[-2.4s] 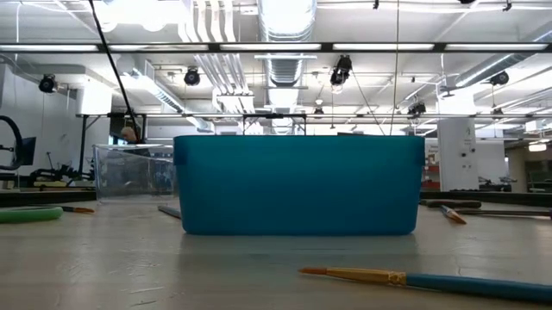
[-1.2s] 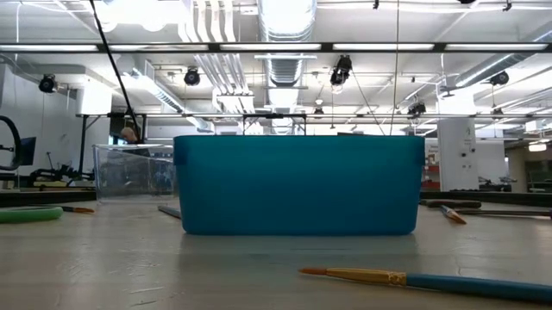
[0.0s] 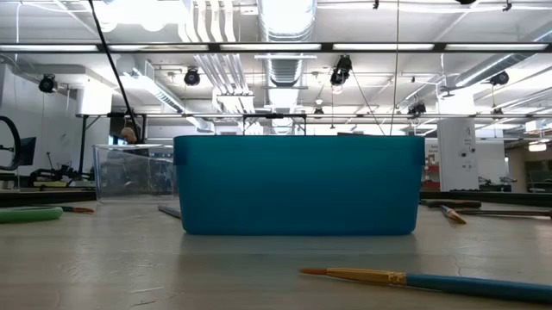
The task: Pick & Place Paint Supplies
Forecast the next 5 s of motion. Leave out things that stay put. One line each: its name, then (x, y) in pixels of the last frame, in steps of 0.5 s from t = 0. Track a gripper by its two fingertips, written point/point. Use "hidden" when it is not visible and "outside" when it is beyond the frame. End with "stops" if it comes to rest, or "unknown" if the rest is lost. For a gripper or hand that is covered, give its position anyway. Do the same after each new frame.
black paint bottle with white cap: hidden hidden hidden hidden (273, 10) (275, 45) (290, 86) (295, 108) (297, 125) (296, 136) (295, 141)
robot's left gripper: outside outside outside outside outside (261, 28)/(260, 18) (281, 67)/(283, 60) (284, 90)/(288, 83) (287, 103)/(294, 97) (286, 111)/(294, 106) (287, 118)/(296, 113)

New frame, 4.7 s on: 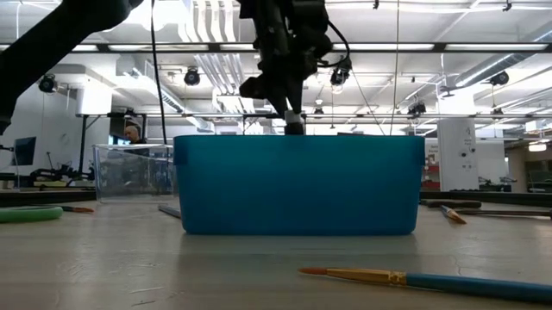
black paint bottle with white cap: (295, 140) (295, 142) (294, 152) (294, 155) hidden hidden hidden hidden hidden hidden hidden
robot's left gripper: (286, 117)/(295, 112) (287, 118)/(295, 114) (286, 130)/(295, 125) (286, 132)/(295, 128) (283, 137)/(292, 132) (287, 137)/(296, 132) (286, 138)/(296, 133) (279, 147)/(289, 143) (285, 147)/(294, 142) (285, 148)/(300, 139) (287, 147)/(304, 136)

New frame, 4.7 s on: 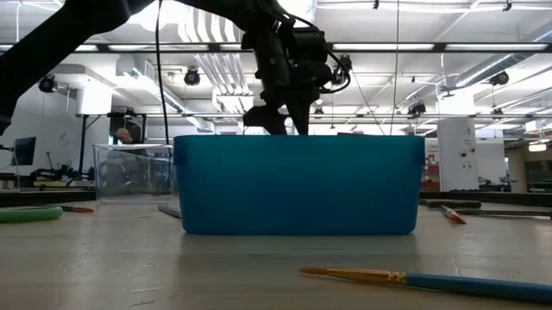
robot's left gripper: (286, 148)/(303, 137) (284, 144)/(302, 132) (272, 116)/(284, 101) (194, 39)/(187, 6) (64, 47)/(19, 1) (41, 119)/(23, 95) outside outside (26, 191)/(43, 184) (29, 211)/(46, 205) (23, 232)/(41, 228)

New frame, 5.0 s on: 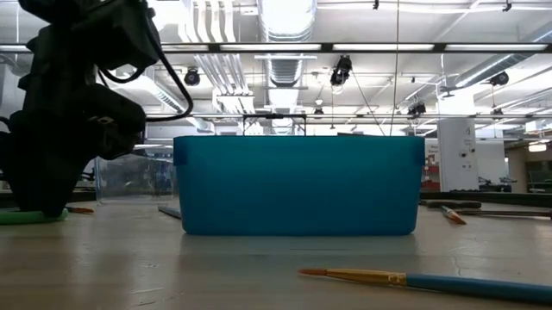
green-handled scissors: (26, 216) (22, 217) (17, 216) (67, 153) (117, 89) (141, 95) (159, 119) (163, 147) (164, 158) (170, 196) (170, 196)
robot's left gripper: (23, 232)/(41, 228) (25, 233)/(34, 232) (30, 219)/(32, 218) (75, 134)/(77, 132) (159, 70)/(160, 68) (181, 102)/(182, 101) (189, 115)/(190, 115) (177, 142)/(178, 142) (177, 151)/(179, 150) (179, 146)/(188, 143) (211, 62)/(214, 51)

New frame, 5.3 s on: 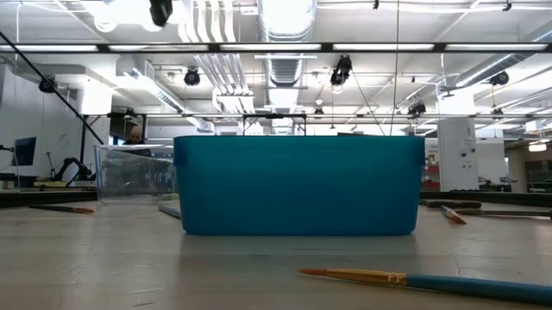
black and red scissors: (446, 204) (446, 204) (446, 204) (446, 204) (446, 204) (446, 204) (447, 204) (447, 204) (420, 174) (386, 136) (352, 98)
robot's right gripper: outside (379, 49)/(415, 60) (386, 119)/(418, 115) (395, 163)/(428, 160) (401, 187)/(434, 184) (397, 200)/(429, 196) (397, 201)/(418, 202) (415, 210)/(425, 209) (417, 202)/(420, 203) (397, 171)/(400, 172) (338, 94)/(340, 96)

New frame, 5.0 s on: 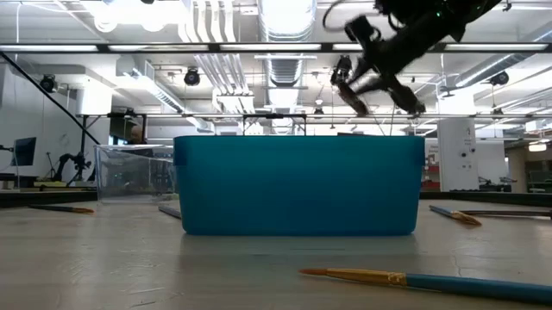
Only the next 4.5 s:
black and red scissors: (352, 98) (337, 79) (321, 59) (318, 56) (319, 56) (318, 57) (319, 56) (316, 46) (313, 33) (310, 23)
robot's left gripper: outside outside (278, 25)/(285, 3) (300, 41)/(311, 12) (311, 52)/(325, 24) (316, 47)/(319, 40) (315, 48)/(317, 45) (311, 52)/(313, 49) (309, 41)/(310, 38) (290, 29)/(292, 26)
robot's right gripper: (338, 94)/(340, 96) (320, 50)/(321, 53) (320, 49)/(321, 52) (321, 48)/(322, 51) (321, 47)/(322, 50) (321, 45)/(322, 48) (320, 40)/(322, 46) (319, 16)/(324, 39) (322, 0)/(328, 33) outside/(331, 35)

